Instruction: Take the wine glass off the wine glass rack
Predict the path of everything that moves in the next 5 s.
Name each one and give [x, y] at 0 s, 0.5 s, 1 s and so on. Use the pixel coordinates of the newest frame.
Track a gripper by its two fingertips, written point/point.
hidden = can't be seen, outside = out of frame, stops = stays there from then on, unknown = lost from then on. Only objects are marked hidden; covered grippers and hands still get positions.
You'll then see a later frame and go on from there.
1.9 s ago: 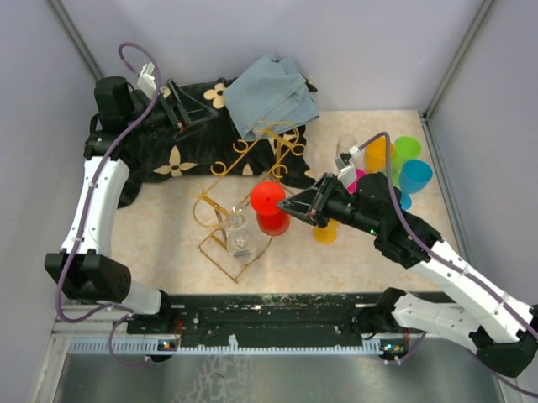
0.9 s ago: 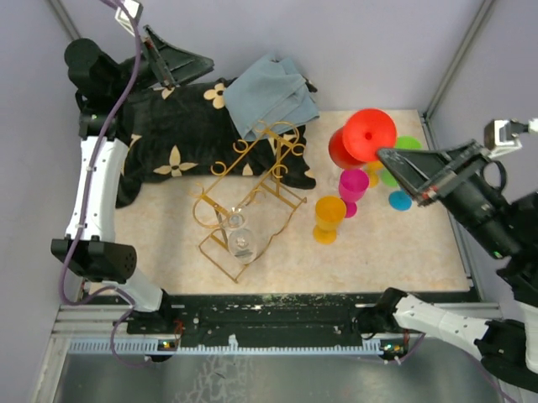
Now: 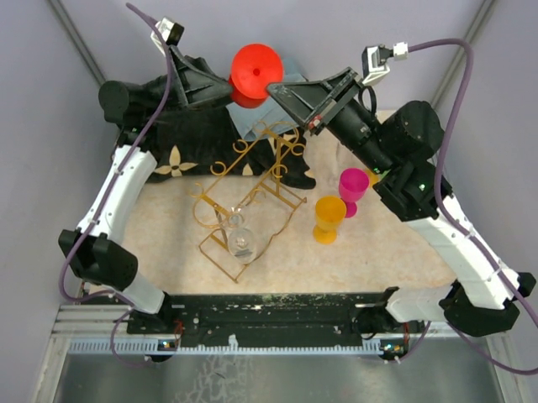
red plastic wine glass: [255, 75] [243, 82] [236, 87] [295, 103] [350, 183] [350, 232] [330, 245] [322, 247] stops
robot's left gripper: [246, 90]/[232, 85] [219, 84]/[215, 84] [206, 95]/[206, 95] [267, 103]/[267, 103] [343, 201]/[343, 201] [334, 244]/[334, 244] [321, 256]/[321, 256] [314, 260]/[314, 260] [319, 262]/[319, 262] [319, 263]/[319, 264] [326, 245]/[326, 267]
robot's right gripper: [268, 86]/[268, 86] [295, 94]/[295, 94] [293, 125]/[293, 130] [391, 153]/[391, 168] [410, 194]/[425, 215] [420, 210]/[442, 233] [388, 201]/[417, 219] [393, 202]/[419, 220] stops

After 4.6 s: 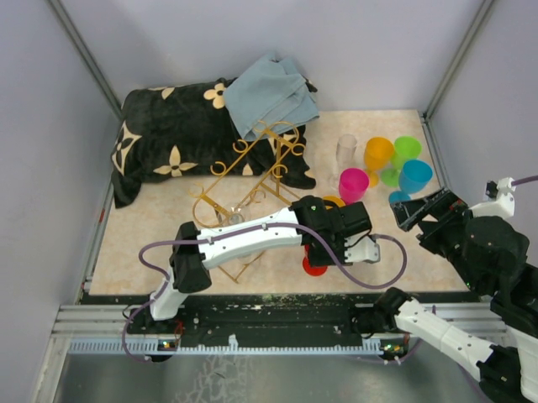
robot's left gripper: [319, 259]/[319, 267] [331, 233]/[331, 258] [290, 127]/[308, 160] [183, 123]/[210, 135] [170, 137]/[192, 135] [173, 131]/[191, 127] [175, 130]/[193, 126] [179, 130]/[196, 125] stops
robot's right gripper: [394, 202]/[421, 220] [396, 201]/[423, 219] [374, 177]/[405, 193] [299, 186]/[322, 198] [272, 209]/[282, 217] [250, 220]/[257, 225] [246, 218]/[253, 223] [257, 214]/[264, 219] [249, 214]/[256, 219] [245, 211]/[250, 215] [242, 212]/[247, 215]

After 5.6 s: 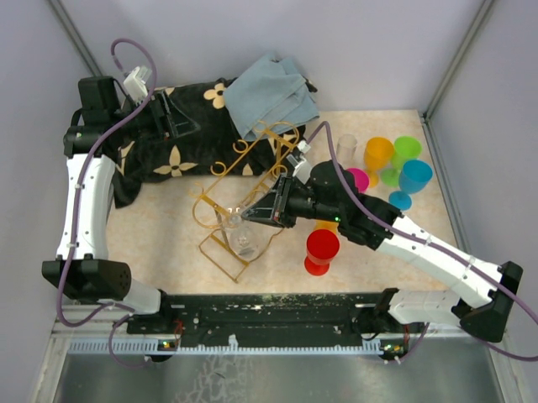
clear wine glass: [240, 232] [242, 231] [244, 230] [246, 230] [246, 230] [246, 230] [245, 228] [243, 228] [244, 229] [260, 230] [291, 224]
robot's left gripper: [183, 131]/[198, 126] [183, 131]/[198, 126] [184, 131]/[199, 126] [185, 132]/[199, 128] [185, 131]/[199, 127] [185, 131]/[199, 127] [186, 132]/[200, 128] [186, 131]/[200, 127] [186, 131]/[200, 127] [185, 125]/[199, 122] [187, 109]/[199, 107]
robot's right gripper: [243, 215]/[244, 216] [244, 215]/[245, 215] [248, 217]/[248, 217] [250, 217]/[250, 218] [251, 217]/[251, 217] [251, 216]/[251, 217] [252, 215]/[253, 215] [251, 215]/[251, 215] [249, 216]/[249, 216] [269, 219]/[270, 219] [297, 220]/[297, 221]

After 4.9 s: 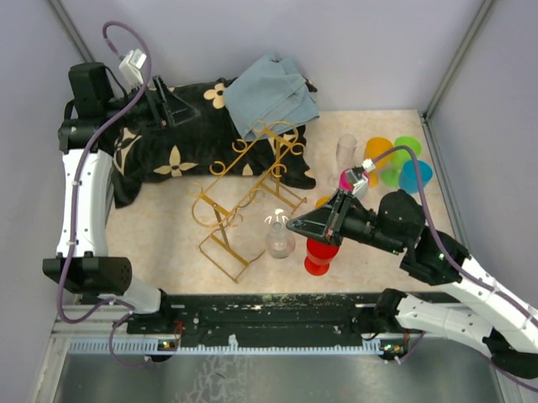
clear wine glass: [279, 233] [322, 200] [306, 155] [282, 120] [260, 108] [247, 110] [237, 108] [237, 115] [231, 117] [224, 119] [219, 121]
robot's left gripper: [185, 115]/[199, 112] [192, 97]/[200, 96] [226, 106]/[226, 105] [235, 109]/[227, 104] [227, 106]/[215, 103] [215, 95]/[200, 95] [211, 97]/[197, 97] [204, 100]/[195, 101] [199, 102]/[193, 103] [189, 106]/[186, 107] [183, 114]/[181, 115]
robot's right gripper: [288, 224]/[289, 224] [338, 193]/[338, 193] [347, 165]/[347, 165] [294, 118]/[294, 119] [291, 107]/[291, 107] [276, 115]/[275, 115] [269, 114]/[269, 114] [287, 128]/[287, 128] [294, 129]/[293, 129] [293, 132]/[292, 132] [291, 136]/[284, 134]

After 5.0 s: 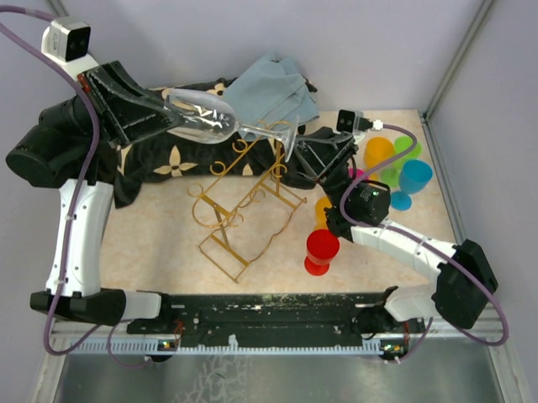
clear wine glass: [219, 121] [224, 111] [231, 107] [237, 105] [239, 100] [242, 95] [237, 90] [252, 105] [263, 113] [263, 106] [263, 100]
robot's left gripper: [183, 114]/[181, 115] [190, 104]/[188, 105] [202, 100]/[202, 102] [210, 100]/[209, 101] [219, 90]/[219, 91] [219, 91]/[218, 93] [201, 91]/[201, 93] [252, 113]/[253, 114] [255, 118]/[255, 120] [251, 109]/[252, 111] [251, 107]/[252, 109]
robot's right gripper: [291, 136]/[283, 134] [289, 140]/[279, 137] [303, 163]/[305, 164] [318, 154]/[329, 157] [298, 137]/[321, 134] [288, 135]/[313, 129] [296, 141]/[322, 135] [302, 125]/[334, 110] [265, 144]/[290, 118] [255, 144]/[278, 114] [258, 141]/[276, 110]

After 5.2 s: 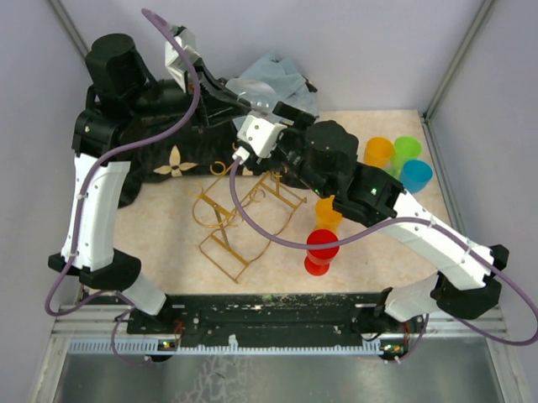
clear wine glass: [263, 99] [263, 94] [264, 96] [270, 101] [275, 108] [274, 111] [272, 115] [280, 112] [289, 109] [313, 108] [369, 106]
robot's left gripper: [251, 107]/[251, 109] [249, 102]/[250, 104] [250, 104]/[251, 106] [256, 109]/[256, 111] [259, 112]/[260, 114] [258, 116]/[258, 118] [255, 120]/[255, 122] [251, 116]/[250, 139] [247, 106]/[248, 141] [225, 81]/[233, 107] [223, 80]/[230, 105]
robot's right gripper: [258, 139]/[276, 107] [255, 126]/[272, 95] [257, 125]/[275, 99] [257, 117]/[279, 92] [248, 118]/[268, 93] [244, 119]/[264, 93] [244, 117]/[258, 97] [245, 117]/[261, 96] [258, 111]/[277, 91] [289, 102]/[315, 85] [355, 95]/[389, 88]

